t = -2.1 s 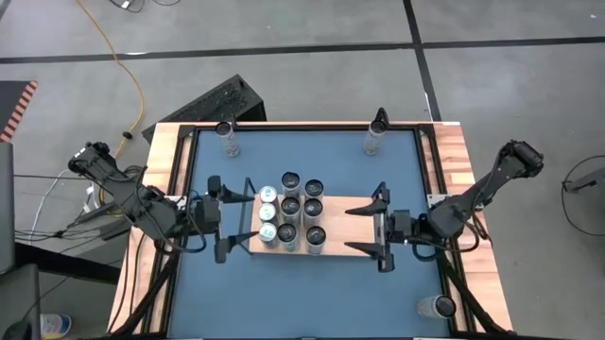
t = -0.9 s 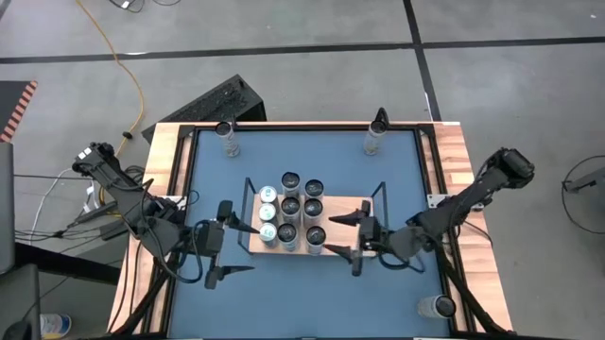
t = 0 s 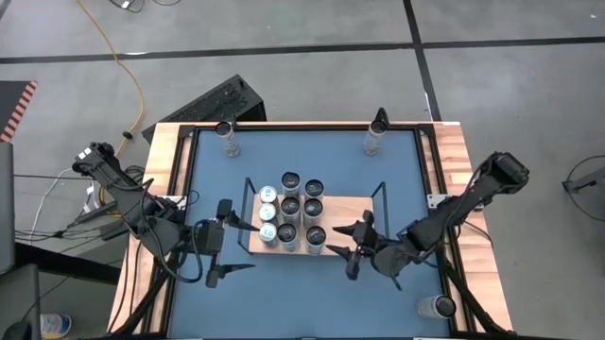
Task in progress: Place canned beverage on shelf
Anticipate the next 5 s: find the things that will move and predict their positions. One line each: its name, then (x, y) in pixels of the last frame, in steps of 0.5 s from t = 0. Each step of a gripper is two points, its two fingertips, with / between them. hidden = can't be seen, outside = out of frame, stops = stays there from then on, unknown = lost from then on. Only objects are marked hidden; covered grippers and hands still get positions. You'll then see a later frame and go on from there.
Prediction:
robot's left gripper: (260, 231)/(256, 264) (260, 231)/(256, 264) (260, 231)/(256, 264) (260, 231)/(256, 264) (263, 228)/(258, 262) (262, 227)/(258, 261) (265, 219)/(262, 252) (266, 214)/(265, 246) stops
robot's right gripper: (328, 246)/(333, 231) (329, 242)/(331, 235) (325, 238)/(327, 233) (324, 238)/(326, 232) (353, 211)/(354, 204) (383, 148)/(397, 135) (379, 128)/(399, 120) (369, 120)/(389, 114) (364, 135)/(383, 129) (370, 137)/(380, 134) (371, 139)/(382, 135)

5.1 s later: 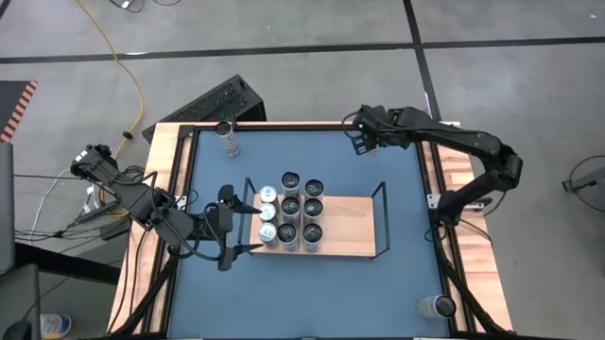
silver can with black top: (373, 138) (357, 173) (344, 190) (339, 193) (338, 195) (338, 197) stops
robot's right gripper: (368, 138)/(380, 133) (357, 172)/(370, 169) (345, 191)/(359, 188) (340, 198)/(354, 195) (340, 202)/(355, 198) (333, 204)/(350, 198) (333, 203)/(352, 193) (354, 214)/(357, 190) (343, 209)/(340, 186) stops

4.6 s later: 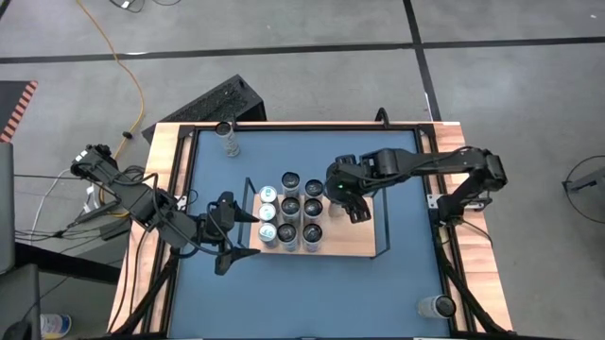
robot's right gripper: (341, 207)/(336, 185) (339, 206)/(338, 188) (336, 201)/(342, 186) (336, 198)/(343, 184) (341, 198)/(351, 186) (343, 193)/(354, 182) (340, 196)/(351, 184) (339, 196)/(350, 183) stops

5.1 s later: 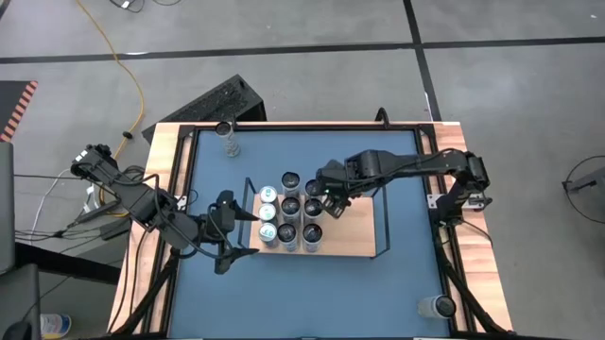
robot's left gripper: (259, 220)/(260, 249) (259, 220)/(259, 249) (259, 220)/(259, 249) (259, 219)/(259, 249) (259, 219)/(259, 249) (258, 220)/(258, 249) (252, 186)/(254, 216) (223, 120)/(238, 140) (225, 109)/(238, 124) (224, 110)/(236, 126) (214, 111)/(229, 124)
robot's right gripper: (336, 198)/(346, 185) (335, 197)/(345, 184) (333, 197)/(343, 184) (333, 198)/(343, 183) (332, 197)/(344, 180) (343, 209)/(340, 186) (353, 196)/(354, 172) (363, 199)/(366, 174) stops

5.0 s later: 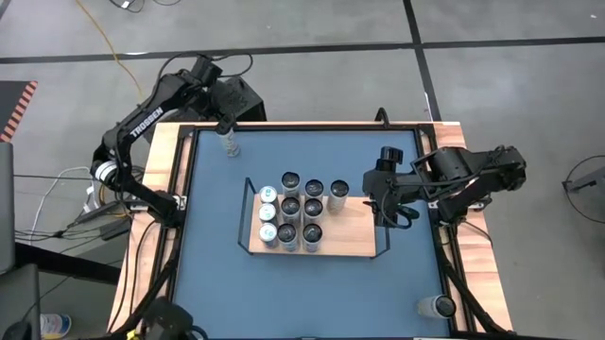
silver can with black top: (228, 139) (228, 139) (228, 139) (229, 136) (234, 140) (245, 156) (262, 174) (278, 192) (289, 203) stops
robot's left gripper: (214, 111)/(229, 124) (217, 126)/(231, 139) (220, 130)/(233, 143) (223, 132)/(231, 141) (225, 127)/(232, 139) (237, 152)/(238, 169) (270, 194)/(268, 213) (274, 195)/(271, 215) (277, 192)/(275, 213) stops
robot's right gripper: (364, 201)/(367, 177) (364, 201)/(367, 177) (363, 198)/(367, 174) (363, 197)/(367, 172) (357, 197)/(360, 171) (342, 202)/(345, 173) (323, 209)/(326, 181) (290, 227)/(291, 192) (281, 225)/(283, 191) (282, 216)/(286, 183) (282, 211)/(285, 185)

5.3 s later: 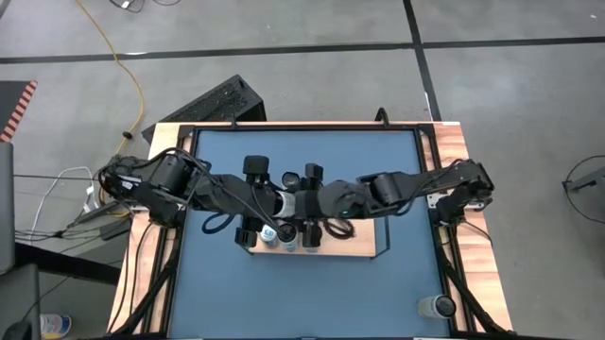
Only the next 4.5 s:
silver can with black top: (291, 204) (291, 205) (293, 205) (307, 208) (321, 210) (335, 214) (345, 223) (354, 232) (352, 265) (344, 264)
robot's left gripper: (283, 193)/(281, 214) (284, 193)/(281, 214) (282, 193)/(280, 214) (281, 195)/(277, 219) (264, 184)/(260, 217) (247, 188)/(243, 224) (248, 190)/(245, 226) (251, 194)/(248, 229) stops
robot's right gripper: (280, 215)/(282, 191) (280, 214)/(282, 193) (279, 218)/(281, 191) (279, 215)/(281, 198) (289, 215)/(291, 197) (328, 217)/(334, 200) (342, 214)/(347, 200) (347, 235)/(350, 220) (347, 275)/(353, 259) (339, 270)/(347, 258)

